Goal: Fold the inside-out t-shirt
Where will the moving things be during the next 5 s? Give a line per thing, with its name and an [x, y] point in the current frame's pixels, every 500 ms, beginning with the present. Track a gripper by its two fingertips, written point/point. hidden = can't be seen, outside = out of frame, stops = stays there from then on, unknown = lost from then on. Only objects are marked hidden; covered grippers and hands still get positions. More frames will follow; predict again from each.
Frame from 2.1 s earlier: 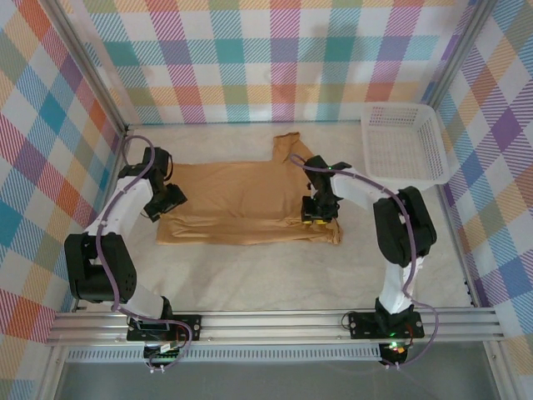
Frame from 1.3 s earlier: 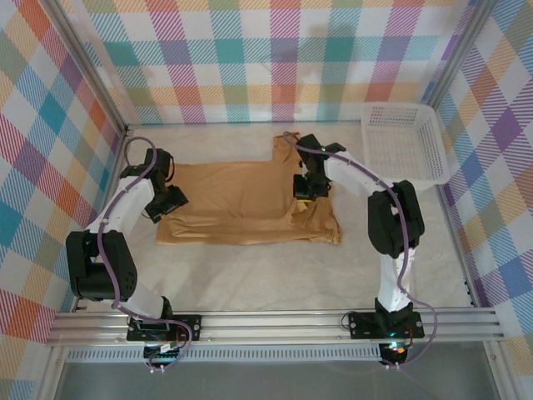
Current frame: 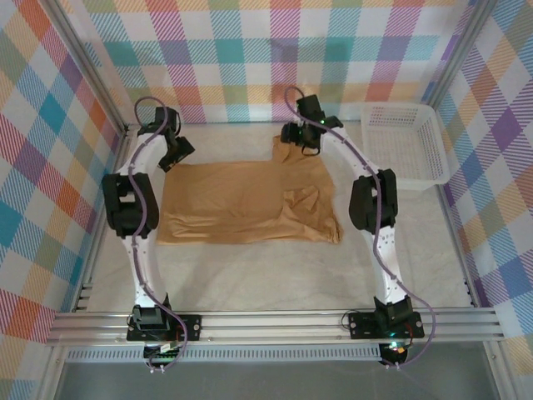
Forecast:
tan t-shirt: [253, 198] [253, 198] [253, 197] [253, 195] [254, 193] [253, 199] [252, 208] stops
robot's left gripper: [170, 165]/[186, 153] [167, 167]/[182, 156] [167, 165]/[181, 155] [174, 162]/[174, 162] [174, 161]/[174, 161] [167, 174]/[167, 174] [166, 193]/[166, 193] [159, 217]/[167, 211] [175, 190]/[188, 181] [178, 195]/[190, 187] [178, 198]/[190, 190]
robot's right gripper: [288, 137]/[304, 140] [303, 128]/[315, 135] [290, 130]/[295, 134] [294, 133]/[294, 133] [296, 104]/[296, 104] [312, 147]/[312, 147] [326, 194]/[326, 194] [325, 219]/[330, 222] [296, 196]/[306, 200] [295, 212]/[296, 212] [285, 230]/[298, 229]

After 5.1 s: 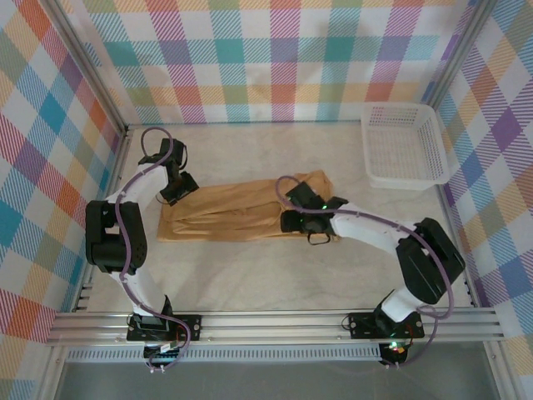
tan t-shirt: [252, 209] [252, 209] [252, 209] [252, 209] [252, 215] [273, 222] [262, 222] [244, 226] [230, 230] [226, 230] [228, 226]
robot's left gripper: [177, 199]/[190, 191] [170, 199]/[183, 190] [167, 214]/[179, 204] [166, 216]/[179, 206] [168, 224]/[180, 214] [182, 230]/[195, 220] [174, 211]/[187, 199] [169, 212]/[182, 200] [164, 219]/[176, 206] [167, 233]/[178, 220] [189, 220]/[198, 210]
robot's right gripper: [288, 223]/[309, 223] [303, 195]/[329, 197] [306, 198]/[333, 199] [312, 202]/[333, 203] [305, 206]/[312, 206] [336, 209]/[336, 209] [318, 199]/[318, 199] [270, 196]/[270, 196] [225, 203]/[225, 203] [217, 218]/[228, 215] [261, 222]/[263, 222]

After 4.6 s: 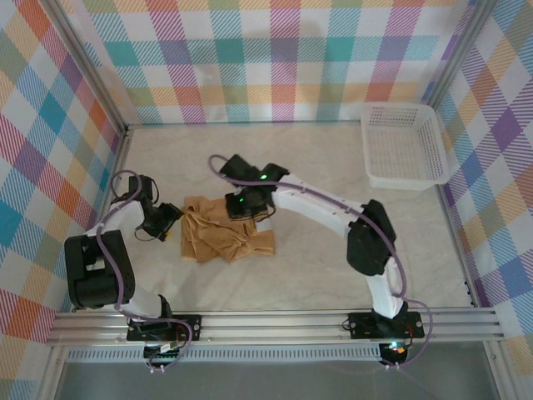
tan t-shirt: [226, 230] [228, 225] [247, 236] stops
robot's left gripper: [171, 232]/[180, 219] [196, 213]/[205, 204] [224, 177]/[236, 170] [214, 236]/[229, 231] [226, 247]/[233, 245] [216, 201]/[217, 201] [198, 198]/[214, 192] [217, 211]/[228, 208] [215, 190]/[216, 190] [188, 198]/[214, 188] [188, 192]/[205, 183]
robot's right gripper: [233, 212]/[240, 210] [262, 226]/[264, 226] [266, 234]/[273, 234] [267, 237]/[274, 237] [265, 242]/[272, 243] [267, 251]/[273, 251] [261, 231]/[274, 231] [265, 202]/[277, 201] [270, 192]/[270, 192] [268, 192]/[289, 192] [257, 200]/[271, 201]

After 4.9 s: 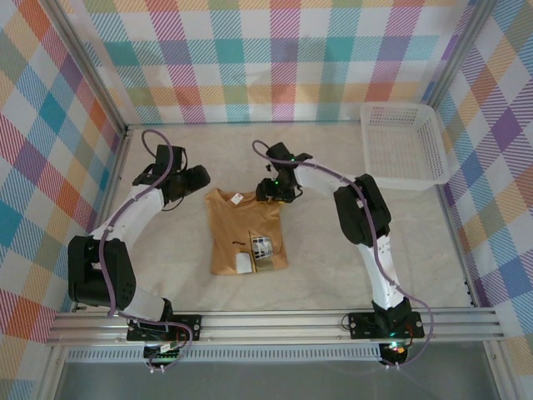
tan t-shirt: [247, 232] [247, 233] [246, 233] [248, 228] [249, 202] [248, 187] [247, 213] [247, 204] [247, 198] stops
robot's left gripper: [183, 188]/[203, 178] [198, 207]/[217, 197] [217, 204]/[232, 196] [229, 200]/[229, 200] [223, 179]/[224, 179] [217, 129]/[218, 129] [221, 210]/[221, 210] [222, 196]/[222, 196] [203, 191]/[225, 183] [160, 191]/[191, 186] [160, 206]/[189, 204]
robot's right gripper: [260, 200]/[275, 201] [263, 202]/[265, 202] [265, 202]/[266, 202] [268, 199]/[269, 199] [267, 175]/[268, 175] [267, 125]/[268, 125] [271, 209]/[272, 209] [268, 190]/[269, 190] [266, 175]/[288, 178] [331, 180]/[362, 179] [352, 195]/[382, 195]

